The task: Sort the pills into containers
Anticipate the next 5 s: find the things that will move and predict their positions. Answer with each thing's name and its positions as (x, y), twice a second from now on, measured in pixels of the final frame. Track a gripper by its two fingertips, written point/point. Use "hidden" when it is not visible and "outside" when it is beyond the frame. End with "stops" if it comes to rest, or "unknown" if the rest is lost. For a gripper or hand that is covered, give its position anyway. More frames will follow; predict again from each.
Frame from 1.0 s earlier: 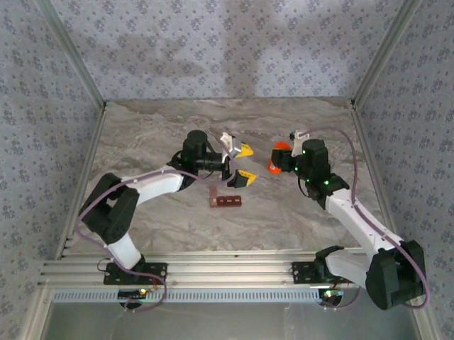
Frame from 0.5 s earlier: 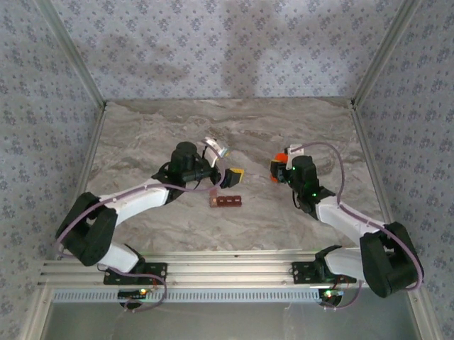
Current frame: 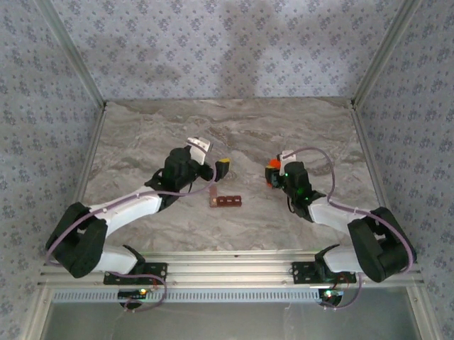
robot's left gripper: (206, 149)/(227, 159) (200, 149)/(222, 158) (183, 150)/(205, 154) (197, 161)/(197, 161) (208, 169)/(208, 169) (210, 174)/(210, 174) (213, 179)/(213, 179) (214, 181)/(215, 181) (206, 178)/(206, 178) (210, 183)/(210, 183) (214, 186)/(214, 186)
robot's right gripper: (269, 167)/(280, 166) (266, 165)/(284, 162) (234, 165)/(249, 158) (230, 196)/(243, 190) (231, 199)/(244, 193) stops

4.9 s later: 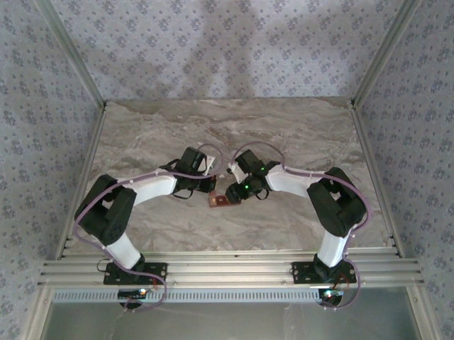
robot's left gripper: (214, 184)/(214, 184) (214, 192)/(214, 192) (215, 198)/(215, 198) (214, 200)/(214, 200) (214, 202)/(214, 202) (212, 203)/(213, 203) (215, 203)/(215, 203) (202, 172)/(219, 179) (124, 151)/(154, 150) (125, 176)/(151, 174) (127, 164)/(151, 162)
robot's right gripper: (230, 198)/(240, 193) (230, 198)/(240, 193) (230, 198)/(240, 193) (230, 198)/(240, 193) (230, 198)/(240, 193) (230, 198)/(239, 193) (230, 198)/(239, 193) (225, 170)/(245, 165) (305, 128)/(331, 135) (317, 172)/(341, 180) (306, 162)/(330, 165)

